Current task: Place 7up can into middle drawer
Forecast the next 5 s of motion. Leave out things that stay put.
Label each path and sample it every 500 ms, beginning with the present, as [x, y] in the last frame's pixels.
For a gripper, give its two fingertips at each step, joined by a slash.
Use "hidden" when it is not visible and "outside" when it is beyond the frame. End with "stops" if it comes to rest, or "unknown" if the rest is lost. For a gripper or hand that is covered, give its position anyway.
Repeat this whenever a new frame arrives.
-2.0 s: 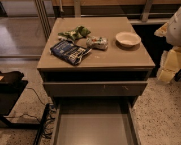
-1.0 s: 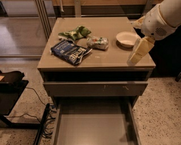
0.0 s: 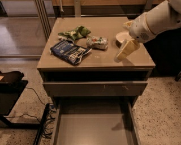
robot gripper: [116, 60]/[123, 25] [111, 57]/[118, 24] [105, 54]/[111, 23] [103, 53]/[108, 23] [100, 52]/[105, 24] [98, 53]/[103, 25] [97, 57]/[102, 27] [96, 50]/[99, 33] [96, 46]/[97, 36] stops

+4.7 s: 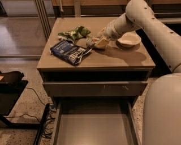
silver 7up can: [97, 43] [99, 45] [104, 47] [109, 57] [107, 73] [103, 86] [98, 93] [98, 103] [100, 114] [100, 119] [99, 121]
robot gripper: [96, 46]/[97, 36] [98, 48]/[100, 38] [103, 51]/[105, 40] [108, 63]/[111, 50] [106, 80]/[109, 65] [102, 93]/[105, 79] [97, 99]/[100, 86] [97, 108]/[100, 96] [100, 119]/[102, 108] [99, 125]/[102, 114] [98, 127]/[101, 116]

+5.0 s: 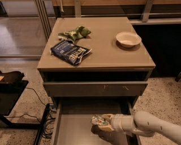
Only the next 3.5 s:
silver 7up can: [99, 121] [100, 122] [101, 123] [99, 122] [98, 121] [98, 122] [98, 123] [101, 125]
robot gripper: [98, 127]/[101, 116] [99, 128]/[102, 117] [99, 129]/[103, 118] [98, 128]/[102, 117] [97, 127]/[101, 117] [97, 127]/[101, 117] [96, 128]/[100, 118] [96, 137]/[108, 110]

